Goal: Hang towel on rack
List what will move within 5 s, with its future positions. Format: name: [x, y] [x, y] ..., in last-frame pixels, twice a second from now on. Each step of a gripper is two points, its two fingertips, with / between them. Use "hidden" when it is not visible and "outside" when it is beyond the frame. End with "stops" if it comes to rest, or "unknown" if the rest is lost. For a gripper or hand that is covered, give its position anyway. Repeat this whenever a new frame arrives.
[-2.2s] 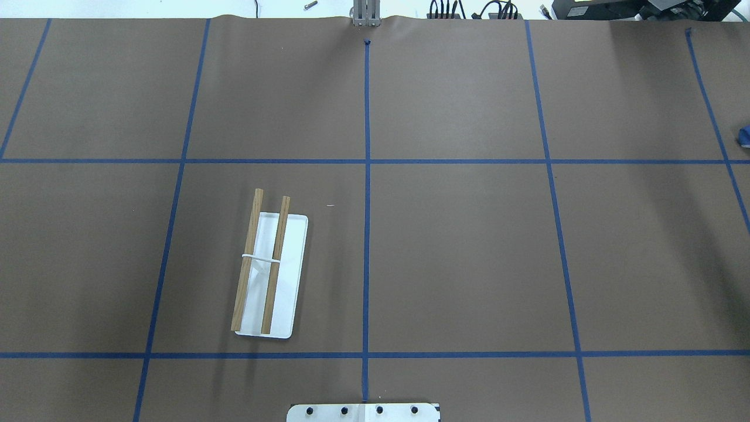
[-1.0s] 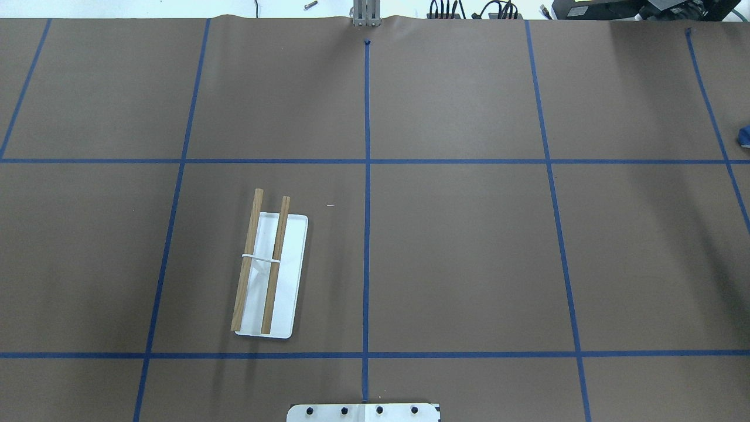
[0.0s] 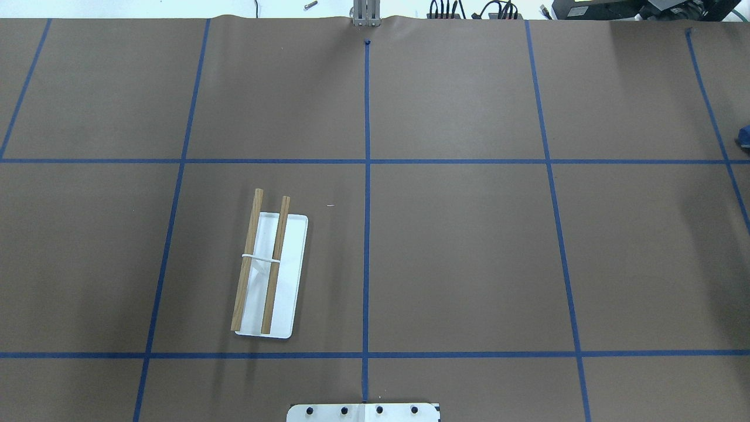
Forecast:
blue towel: [745, 137] [745, 137] [745, 137] [745, 137] [745, 137] [745, 135] [742, 132] [737, 130] [731, 128] [681, 122] [623, 118]
robot's right gripper: outside outside outside outside outside outside outside outside outside [738, 97]/[739, 97] [663, 103]/[664, 103]

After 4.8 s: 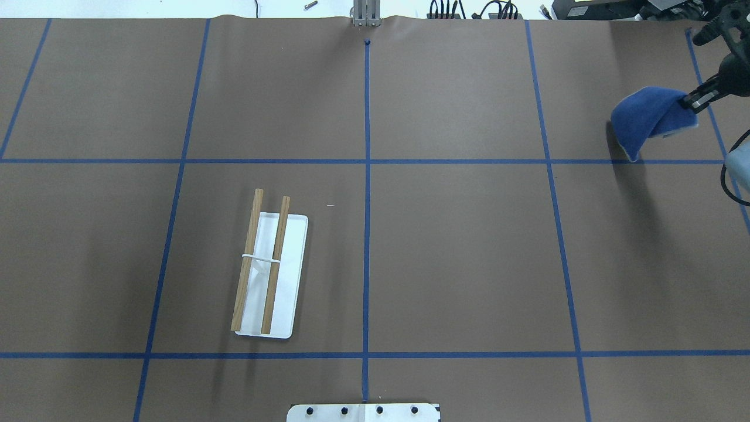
blue towel: [649, 118] [576, 118] [496, 121] [437, 119] [400, 119] [373, 120] [359, 122] [356, 123] [364, 122] [366, 125] [362, 135]
robot's left gripper: outside outside [76, 85]/[117, 62] [199, 119]/[230, 78] [282, 144]/[303, 100] [309, 142]/[322, 94] [322, 143]/[333, 95] [329, 143]/[339, 96] [337, 124]/[339, 111] [338, 113]/[338, 112] [342, 110]/[342, 109]
robot's right gripper: [689, 103]/[690, 102] [613, 104]/[614, 103] [524, 105]/[525, 104] [455, 102]/[456, 102] [413, 100]/[414, 100] [390, 101]/[391, 101] [374, 100]/[375, 100] [368, 106]/[369, 106] [371, 111]/[372, 111] [377, 120]/[378, 120] [377, 133]/[403, 134]

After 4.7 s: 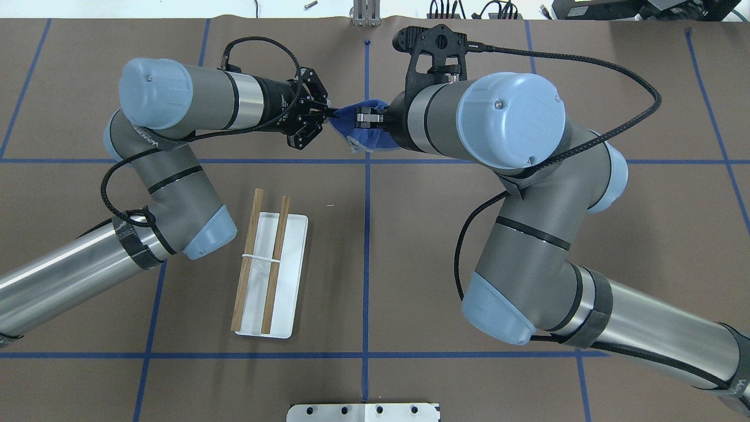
blue towel: [366, 127] [360, 139] [352, 151] [331, 163] [340, 222] [300, 241] [279, 238] [270, 237] [262, 237] [272, 239] [273, 239]
robot's left gripper: [339, 112]/[339, 111] [342, 108]/[343, 107] [339, 107]/[339, 106] [319, 128]/[320, 127] [336, 190]/[336, 189] [278, 210]/[278, 209] [218, 209]/[218, 208] [200, 211]/[200, 210] [198, 218]/[199, 210] [176, 230]/[192, 200] [118, 190]/[152, 177]
robot's right gripper: [381, 124]/[382, 124] [377, 139]/[412, 140] [403, 157]/[454, 157] [461, 142]/[512, 137] [511, 119]/[560, 109] [555, 99]/[602, 87] [584, 85]/[632, 75] [594, 82]/[642, 72] [594, 82]/[642, 72] [601, 76]/[650, 67] [641, 72]/[690, 60]

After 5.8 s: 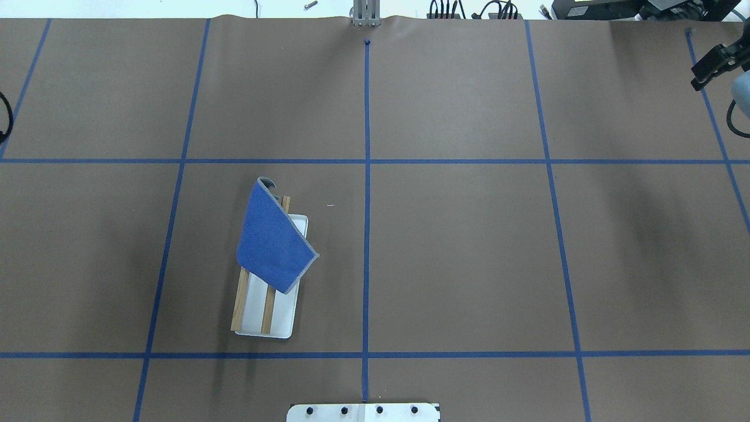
robot's right gripper: [703, 85]/outside [738, 79]/outside outside outside outside outside stops

